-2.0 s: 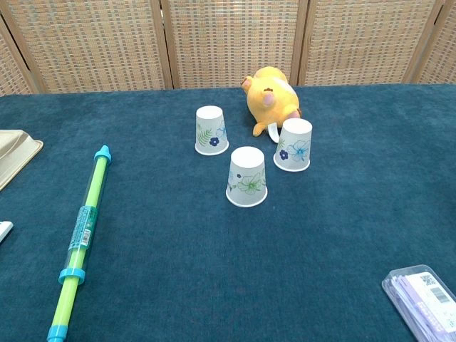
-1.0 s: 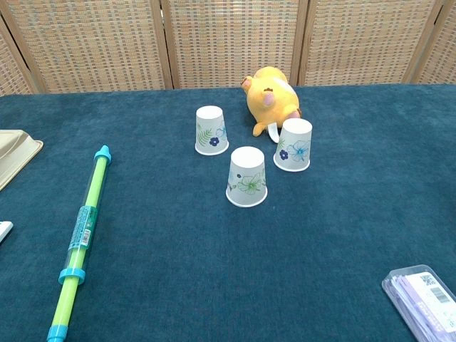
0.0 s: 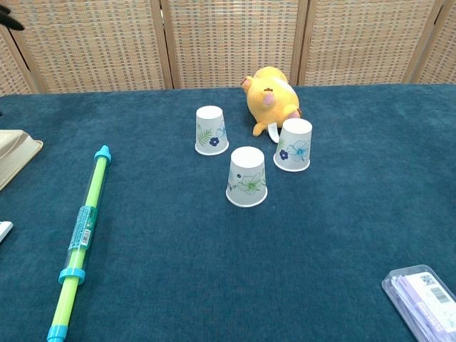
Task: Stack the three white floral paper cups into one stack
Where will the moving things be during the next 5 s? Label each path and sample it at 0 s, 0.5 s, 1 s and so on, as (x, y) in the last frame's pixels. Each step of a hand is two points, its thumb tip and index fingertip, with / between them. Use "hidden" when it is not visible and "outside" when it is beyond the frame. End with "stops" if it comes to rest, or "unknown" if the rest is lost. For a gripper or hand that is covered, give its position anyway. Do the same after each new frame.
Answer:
white floral paper cup: (211, 131) (211, 131) (211, 131) (211, 131) (211, 131) (208, 131) (206, 129) (218, 116) (221, 109) (228, 125) (247, 143)
left robot hand: (1, 114)/(22, 28) (100, 104)/(122, 51) (157, 112)/(178, 74) (191, 120)/(209, 85) (214, 130)/(229, 100) (206, 136)/(219, 111) (200, 133)/(213, 106) (210, 120)/(224, 90) (208, 115)/(233, 83) (217, 130)/(242, 97) (236, 145)/(263, 108)

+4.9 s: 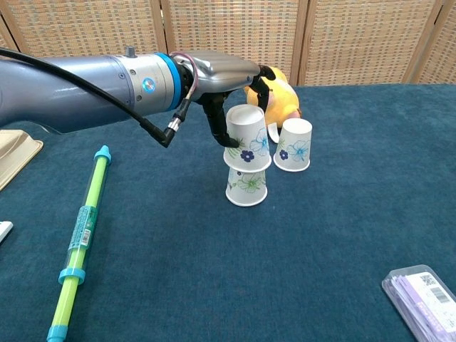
white floral paper cup: (247, 139) (247, 159) (247, 170) stops
white floral paper cup: (294, 145) (294, 145) (294, 145) (294, 145) (294, 145) (294, 145) (294, 147) (293, 138) (286, 109) (270, 98) (257, 118)
left robot hand: (237, 145)/(261, 111) (234, 142)/(268, 95) (186, 136)/(225, 68) (9, 167)/(41, 71) outside outside outside outside outside outside outside
right robot hand: outside outside outside outside (375, 133)/(348, 85) (309, 147)/(284, 108) (305, 153)/(286, 118) (300, 147)/(286, 114) (292, 119)/(279, 83) (278, 110)/(261, 70) (265, 131)/(246, 90)

